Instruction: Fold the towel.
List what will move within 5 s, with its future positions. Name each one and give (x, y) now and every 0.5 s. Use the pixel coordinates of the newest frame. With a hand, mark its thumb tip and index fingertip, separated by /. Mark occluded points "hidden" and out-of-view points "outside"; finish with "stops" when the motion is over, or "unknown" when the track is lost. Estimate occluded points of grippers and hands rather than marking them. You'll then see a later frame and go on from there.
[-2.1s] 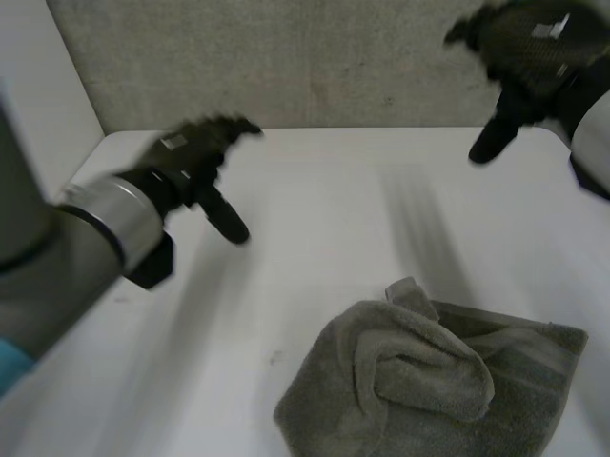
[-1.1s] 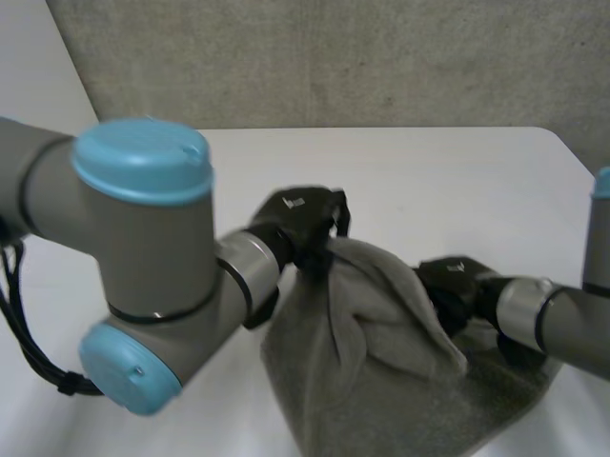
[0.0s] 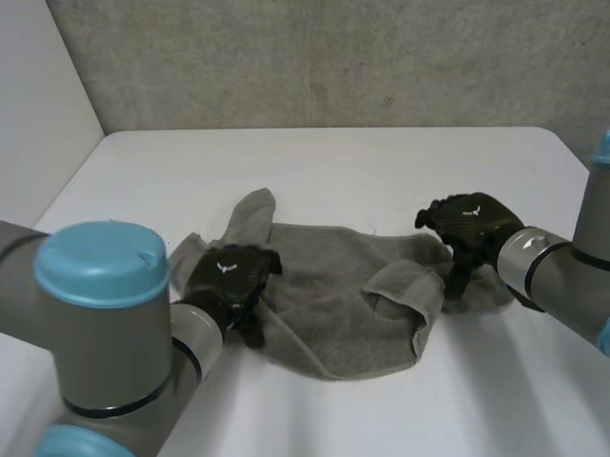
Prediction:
gray towel: (334, 290) (329, 288) (329, 284) (329, 280) (329, 276) (320, 229) (315, 186) (333, 157) (330, 184) (323, 226) (321, 226)
left robot hand: (256, 344)/(278, 271) (216, 286)/(253, 215) (201, 282)/(233, 229) (185, 278)/(214, 243) (154, 264)/(179, 238) (80, 177)/(101, 156) (71, 102)/(83, 81) (127, 101)/(138, 79) (128, 177)/(140, 158) (128, 247)/(140, 228) (122, 247)/(135, 228)
right robot hand: (452, 294)/(417, 224) (446, 315)/(372, 268) (457, 300)/(399, 255) (468, 284)/(426, 242) (485, 272)/(449, 235) (539, 198)/(511, 167) (543, 118)/(519, 78) (499, 122)/(472, 77) (471, 226)/(446, 193) (462, 299)/(440, 276) (476, 292)/(456, 271)

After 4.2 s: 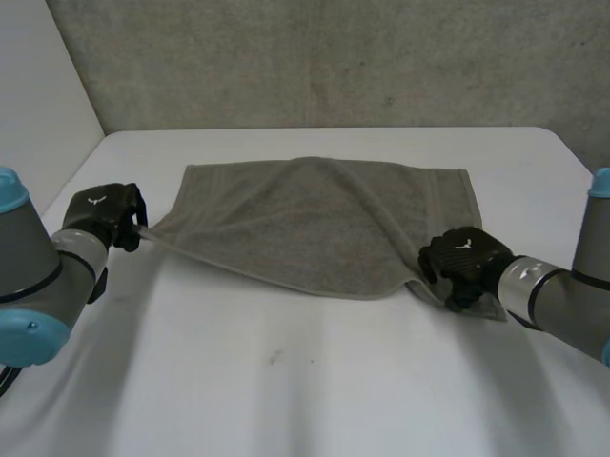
gray towel: (324, 227) (322, 226) (321, 225) (319, 225) (320, 229) (321, 231) (321, 230) (334, 265) (334, 257) (333, 250) (331, 250)
left robot hand: (131, 248)/(143, 228) (126, 247)/(138, 228) (120, 247)/(133, 228) (115, 247)/(128, 228) (116, 248)/(128, 229) (117, 249)/(129, 230) (118, 252)/(131, 233) (111, 282)/(129, 260) (143, 249)/(156, 212) (169, 227)/(178, 175) (172, 246)/(178, 180)
right robot hand: (454, 304)/(431, 278) (467, 296)/(447, 274) (481, 288)/(463, 270) (495, 281)/(478, 266) (488, 296)/(470, 268) (486, 300)/(467, 270) (490, 287)/(473, 270) (535, 331)/(507, 308) (510, 264)/(486, 224) (493, 216)/(471, 165) (504, 245)/(486, 207)

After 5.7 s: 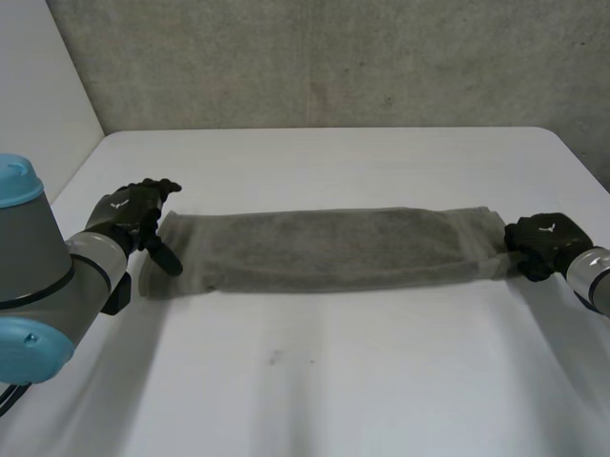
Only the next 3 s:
gray towel: (331, 249) (418, 263) (375, 262) (366, 264) (354, 266) (334, 271) (328, 273)
left robot hand: (176, 270)/(179, 188) (175, 268)/(177, 183) (184, 268)/(187, 182) (226, 264)/(235, 174) (256, 256)/(270, 163) (241, 238)/(251, 141) (272, 268)/(277, 184)
right robot hand: (526, 272)/(510, 248) outside (334, 270)/(301, 235) (407, 277)/(384, 246) (448, 283)/(429, 250) (363, 284)/(325, 227) (357, 281)/(325, 212)

